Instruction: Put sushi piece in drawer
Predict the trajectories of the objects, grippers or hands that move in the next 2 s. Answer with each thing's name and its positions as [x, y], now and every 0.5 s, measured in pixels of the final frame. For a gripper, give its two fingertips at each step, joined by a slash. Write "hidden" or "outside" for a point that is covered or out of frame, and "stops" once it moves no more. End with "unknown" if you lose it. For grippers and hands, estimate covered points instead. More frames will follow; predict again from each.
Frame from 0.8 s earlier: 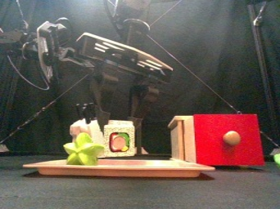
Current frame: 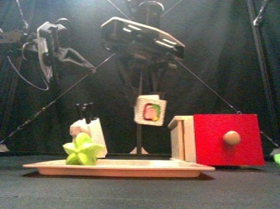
white toy sushi piece: [150, 110] [178, 97] [201, 93] [206, 98] [208, 101]
right gripper: [136, 106]/[156, 105] [163, 93]/[180, 92] [187, 88]/[202, 88] [195, 90]/[208, 93] [199, 91]/[210, 95]

